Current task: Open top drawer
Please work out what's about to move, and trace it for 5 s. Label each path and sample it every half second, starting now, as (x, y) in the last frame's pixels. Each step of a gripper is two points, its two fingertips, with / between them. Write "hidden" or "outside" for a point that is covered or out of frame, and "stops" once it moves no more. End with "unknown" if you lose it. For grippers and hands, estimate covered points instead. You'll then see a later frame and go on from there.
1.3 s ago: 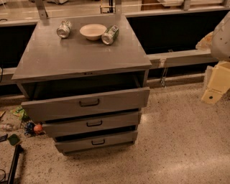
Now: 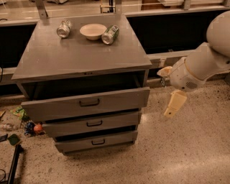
gray drawer with black handle: (87, 96) (87, 96) (87, 96) (87, 96) (87, 96) (87, 97) (87, 102) (87, 110) (87, 114) stops
robot gripper: (157, 73)/(167, 116) (142, 81)/(153, 119) (130, 86)/(141, 122) (122, 86)/(134, 120) (118, 88)/(129, 119) (117, 91)/(126, 117) (118, 99)/(123, 111) (132, 106)/(135, 111) (137, 106)/(139, 108) (133, 110)/(135, 113) (129, 115)/(131, 118)

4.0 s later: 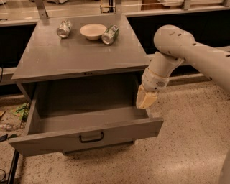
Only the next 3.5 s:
gray drawer with black handle: (87, 114) (87, 115) (87, 115) (87, 116) (87, 116) (87, 117) (87, 119) (87, 121)
robot gripper: (137, 106)/(139, 108) (133, 110)/(135, 113) (129, 115)/(131, 118) (126, 119)/(129, 122) (123, 120)/(125, 123) (119, 123)/(121, 126) (118, 123)/(120, 125) (118, 121)/(121, 123)

